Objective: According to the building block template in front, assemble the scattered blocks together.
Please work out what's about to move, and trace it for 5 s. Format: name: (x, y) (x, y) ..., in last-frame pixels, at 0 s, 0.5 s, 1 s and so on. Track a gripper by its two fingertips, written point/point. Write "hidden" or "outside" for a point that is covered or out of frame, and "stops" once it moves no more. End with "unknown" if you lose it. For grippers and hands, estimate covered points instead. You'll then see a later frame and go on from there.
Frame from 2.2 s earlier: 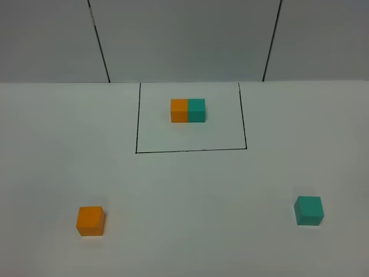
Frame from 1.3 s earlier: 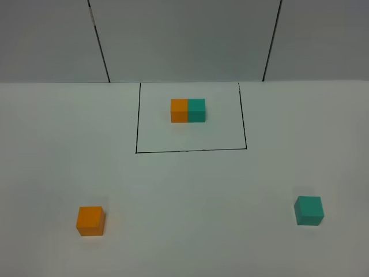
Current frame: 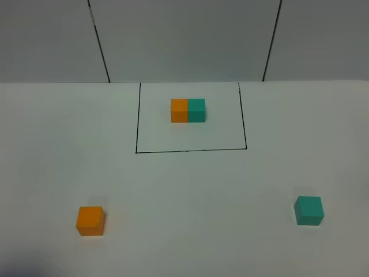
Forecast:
orange block: (91, 221) (91, 221) (91, 221) (91, 221) (90, 222) (90, 202) (126, 167) (163, 167) (172, 174) stops
left gripper: outside outside (45, 202)/(92, 204) (59, 213)/(105, 214) (68, 220)/(106, 221) (76, 198)/(101, 205) (122, 165)/(129, 177) (165, 166)/(158, 179) (175, 173)/(165, 186) (181, 159)/(171, 173) (189, 142)/(178, 157)

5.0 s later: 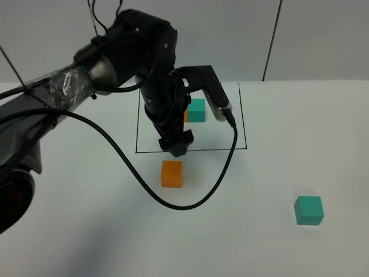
left gripper: (189, 141)/(178, 156) (126, 71)/(121, 94) outside outside outside outside outside outside outside outside outside

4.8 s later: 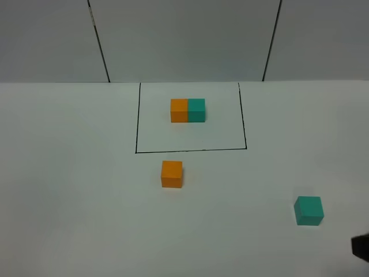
teal block: (309, 211) (309, 211) (309, 211) (309, 211) (287, 191) (238, 172) (213, 173) (206, 174) (198, 174) (194, 175) (192, 175)
right gripper: outside (296, 208)/(349, 204) (289, 214)/(342, 212) (291, 219)/(332, 219) (279, 205)/(298, 198) (238, 191)/(244, 176) (216, 191)/(216, 175) (208, 191)/(209, 175) (201, 192)/(202, 176) (198, 193)/(199, 177) (198, 193)/(197, 177)

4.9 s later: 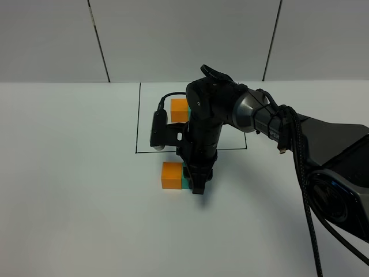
right gripper: (198, 193)/(197, 177) (198, 192)/(198, 176) (194, 164)/(208, 157) (291, 99)/(336, 85) (359, 102)/(368, 92) outside outside outside outside outside outside

